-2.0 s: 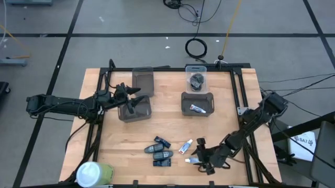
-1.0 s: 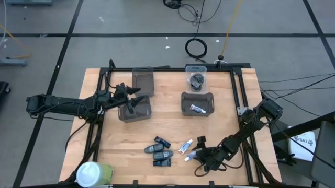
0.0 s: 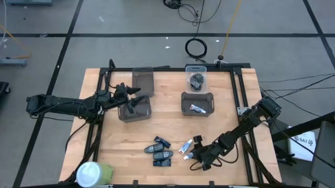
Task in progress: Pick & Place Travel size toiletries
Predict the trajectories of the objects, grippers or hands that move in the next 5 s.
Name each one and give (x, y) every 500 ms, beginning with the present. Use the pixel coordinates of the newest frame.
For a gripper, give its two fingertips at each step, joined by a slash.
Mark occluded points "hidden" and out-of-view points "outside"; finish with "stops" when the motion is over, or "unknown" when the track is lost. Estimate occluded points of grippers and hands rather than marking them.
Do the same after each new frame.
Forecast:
white and blue toothpaste tube: (191, 155) (191, 154) (191, 154) (191, 153) (191, 153) (191, 153) (191, 152) (190, 152) (191, 152) (197, 148) (199, 142)
robot's right gripper: (191, 155)/(190, 150) (191, 153)/(190, 151) (191, 153)/(190, 151) (191, 153)/(190, 151) (191, 153)/(190, 151) (191, 153)/(191, 151) (190, 152)/(190, 150) (191, 155)/(190, 153) (192, 154)/(191, 152) (198, 149)/(197, 147) (200, 143)/(199, 141)

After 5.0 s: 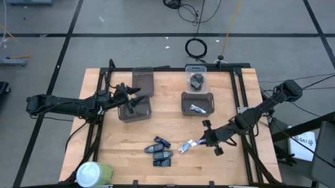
white and blue toothpaste tube: (199, 142) (197, 134) (195, 127) (194, 115) (195, 106) (197, 104) (199, 103) stops
robot's right gripper: (200, 143)/(199, 141) (196, 136)/(196, 134) (194, 128)/(194, 126) (193, 116)/(193, 114) (193, 105)/(193, 103) (198, 103)/(198, 101) (201, 103)/(201, 102) (200, 103)/(201, 102) (200, 103)/(201, 101) (200, 103)/(201, 101) (194, 105)/(194, 103)

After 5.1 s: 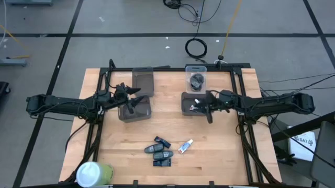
robot's right gripper: (193, 107)/(194, 105) (195, 122)/(195, 119) (207, 138)/(205, 135) (197, 145)/(195, 141) (186, 152)/(183, 144) (185, 148)/(183, 141) stops

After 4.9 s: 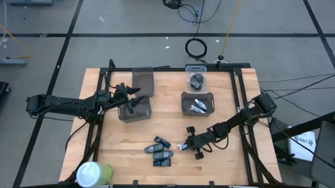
white and blue toothpaste tube: (185, 146) (188, 143) (193, 140) (197, 137) (202, 134) (202, 128) (200, 122) (200, 113) (200, 104) (199, 103) (196, 99)
robot's right gripper: (185, 146)/(184, 144) (187, 144)/(186, 142) (192, 141)/(192, 139) (198, 138)/(198, 136) (200, 136)/(200, 134) (199, 131)/(199, 129) (198, 123)/(198, 121) (196, 115)/(197, 113) (196, 106)/(196, 104) (195, 105)/(195, 103) (194, 100)/(195, 98)

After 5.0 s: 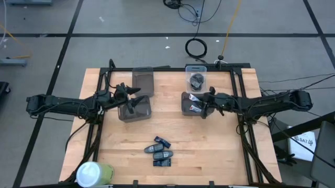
white and blue toothpaste tube: (196, 99) (197, 100) (197, 101) (197, 101) (194, 102) (192, 103) stops
robot's right gripper: (194, 100)/(195, 98) (196, 102)/(196, 100) (196, 102)/(197, 101) (195, 101)/(196, 100) (192, 103)/(192, 101) (191, 104)/(192, 102) (190, 104)/(192, 100) (193, 101)/(195, 97) (199, 102)/(201, 98) (203, 106)/(204, 105) (207, 112)/(207, 112)

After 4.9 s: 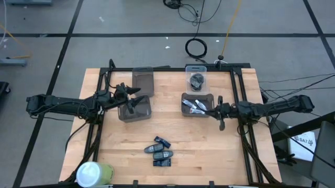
gray roll-on deodorant bottle: (154, 148) (154, 148) (154, 148) (154, 148) (154, 148) (154, 148) (154, 148) (154, 148) (155, 146) (156, 144) (158, 132)
robot's left gripper: (142, 89)/(145, 96) (142, 89)/(145, 96) (142, 89)/(145, 96) (142, 90)/(144, 96) (150, 104)/(150, 109) (164, 133)/(164, 143) (155, 145)/(159, 154) (154, 143)/(157, 152) (155, 144)/(157, 150) (157, 142)/(159, 148) (160, 125)/(162, 133)
robot's right gripper: (206, 111)/(206, 111) (209, 116)/(209, 116) (211, 119)/(211, 119) stops

